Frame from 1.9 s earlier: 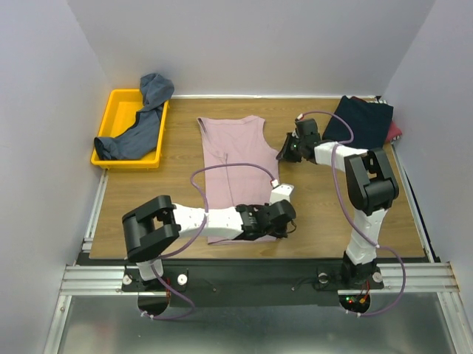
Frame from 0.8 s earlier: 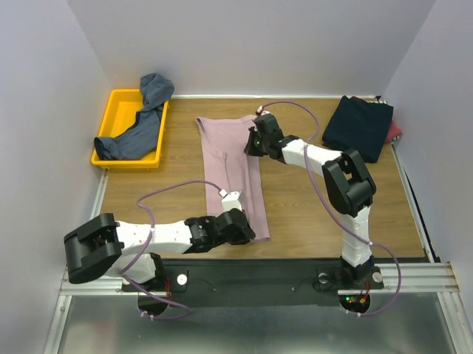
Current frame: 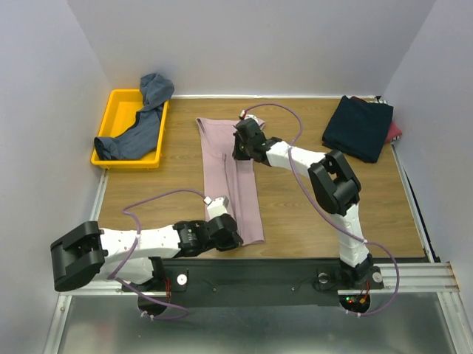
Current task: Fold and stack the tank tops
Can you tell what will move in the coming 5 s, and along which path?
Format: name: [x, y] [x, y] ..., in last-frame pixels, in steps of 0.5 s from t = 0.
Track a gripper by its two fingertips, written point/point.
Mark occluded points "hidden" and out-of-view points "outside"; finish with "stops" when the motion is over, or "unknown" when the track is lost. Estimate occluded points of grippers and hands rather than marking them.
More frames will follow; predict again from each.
robot's left gripper: [242, 241]/[242, 241] [238, 243]/[238, 243] [234, 245]/[234, 245] [227, 242]/[233, 241] [232, 214]/[232, 214] [250, 209]/[250, 209] [251, 212]/[251, 212] [250, 216]/[250, 216] stops
robot's right gripper: [234, 154]/[234, 154] [232, 157]/[232, 157] [226, 158]/[226, 158] [222, 161]/[233, 160] [236, 135]/[247, 136] [264, 125]/[274, 128] [262, 126]/[267, 127] [261, 127]/[263, 127] [258, 126]/[258, 126] [253, 114]/[253, 114] [244, 126]/[244, 126]

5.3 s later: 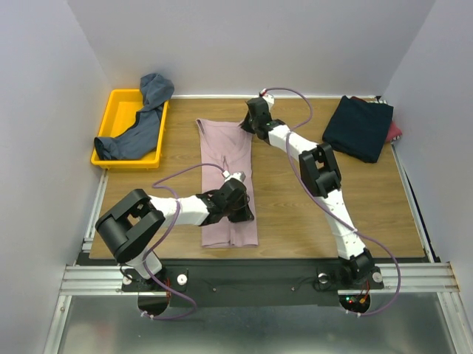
pink tank top: [228, 183] [229, 184] [237, 187] [244, 188] stops
robot's left gripper: [253, 217]/[253, 217] [256, 220]/[256, 220] [268, 228]/[268, 228] [271, 231]/[271, 231] [257, 183]/[259, 183] [205, 131]/[205, 131] [216, 129]/[216, 129] [222, 124]/[222, 124] [229, 122]/[229, 122] [233, 124]/[233, 124] [232, 111]/[235, 109]
robot's right gripper: [243, 124]/[245, 124] [242, 122]/[247, 124] [250, 125]/[255, 127] [258, 124]/[269, 128] [249, 109]/[263, 113] [247, 116]/[257, 118] [253, 137]/[259, 138] [258, 143]/[264, 144] [260, 143]/[266, 144] [262, 148]/[268, 149] [262, 142]/[269, 143]

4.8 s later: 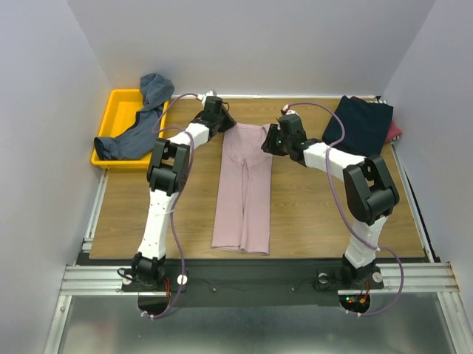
pink tank top: [244, 188] [244, 188] [244, 188] [244, 188] [244, 188] [245, 188] [245, 189] [246, 192] [246, 196] [245, 200] [243, 187]
robot's left gripper: [233, 124]/[235, 122] [220, 107]/[224, 104] [212, 211]/[217, 209] [204, 239]/[213, 236] [210, 242]/[219, 239] [214, 243]/[219, 241] [218, 246]/[218, 246] [221, 252]/[221, 252] [223, 257]/[223, 257] [226, 256]/[226, 256] [223, 221]/[223, 221]
robot's right gripper: [262, 147]/[268, 148] [268, 152]/[275, 153] [269, 226]/[277, 227] [270, 245]/[283, 247] [260, 256]/[273, 258] [262, 258]/[273, 261] [266, 248]/[277, 252] [268, 248]/[275, 251] [270, 252]/[271, 252] [273, 251]/[273, 251] [267, 222]/[267, 222]

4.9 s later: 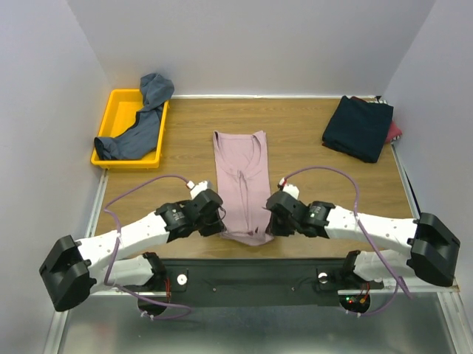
pink tank top: [243, 189] [243, 178] [242, 173] [240, 167] [241, 164] [241, 164] [241, 164] [240, 162] [240, 165] stops
robot's left gripper: [224, 228]/[224, 228] [223, 196]/[223, 196] [220, 174]/[220, 174] [221, 163]/[221, 163] [223, 150]/[223, 150] [214, 149]/[223, 144] [229, 182]/[229, 182] [237, 193]/[237, 193] [233, 198]/[233, 198] [238, 212]/[238, 212] [205, 193]/[211, 189]
robot's right gripper: [267, 230]/[267, 230] [264, 202]/[264, 202] [250, 178]/[250, 178] [258, 171]/[258, 171] [256, 159]/[256, 159] [258, 155]/[275, 159] [250, 173]/[252, 173] [241, 171]/[244, 172] [250, 150]/[252, 150] [257, 150]/[260, 150] [265, 192]/[275, 193]

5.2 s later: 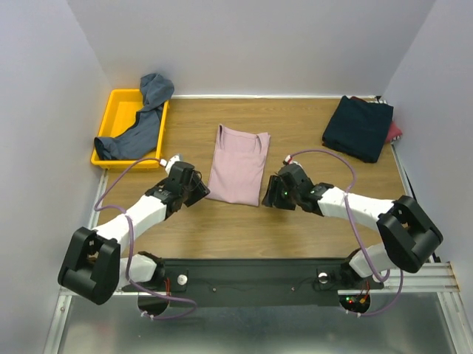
pink tank top: [239, 166] [239, 166] [239, 166] [237, 180] [242, 206] [237, 183] [243, 158] [237, 144] [236, 144] [238, 147] [239, 158]
robot's left gripper: [200, 195]/[208, 190] [204, 197]/[212, 193] [210, 193]/[210, 193] [214, 207]/[214, 207] [213, 220]/[213, 220] [209, 167]/[209, 167] [235, 130]/[235, 130] [228, 124]/[228, 124] [221, 116]/[224, 113] [232, 138]/[232, 138] [237, 160]/[237, 160]
robot's right gripper: [262, 202]/[275, 204] [255, 204]/[266, 207] [253, 202]/[255, 203] [257, 213]/[257, 213] [252, 237]/[252, 237] [258, 189]/[258, 189] [277, 165]/[277, 165] [267, 145]/[281, 150] [267, 139]/[282, 143] [248, 146]/[259, 147] [247, 177]/[255, 177]

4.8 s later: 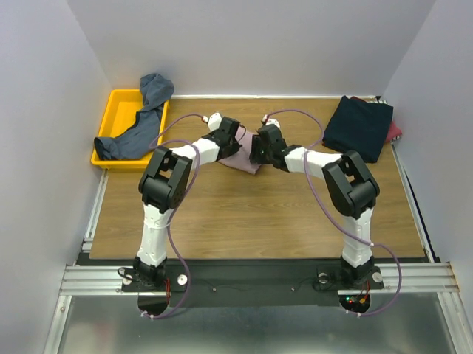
pink tank top: [241, 150] [236, 170] [232, 186] [232, 186] [232, 183] [229, 181] [230, 180] [233, 180] stops
robot's left gripper: [236, 150]/[236, 150] [235, 176]/[235, 176] [240, 176]/[240, 176] [219, 161]/[219, 161] [216, 170]/[217, 169] [215, 173]/[215, 173] [209, 168]/[210, 168] [212, 176]/[213, 175] [219, 174]/[220, 174] [235, 194]/[235, 194] [236, 194]/[236, 194]
robot's right gripper: [250, 158]/[258, 159] [227, 214]/[234, 213] [247, 187]/[259, 189] [251, 194]/[267, 198] [253, 188]/[253, 188] [240, 165]/[240, 165] [233, 161]/[233, 161] [248, 177]/[264, 175] [245, 157]/[261, 157] [241, 158]/[253, 159] [244, 160]/[244, 160]

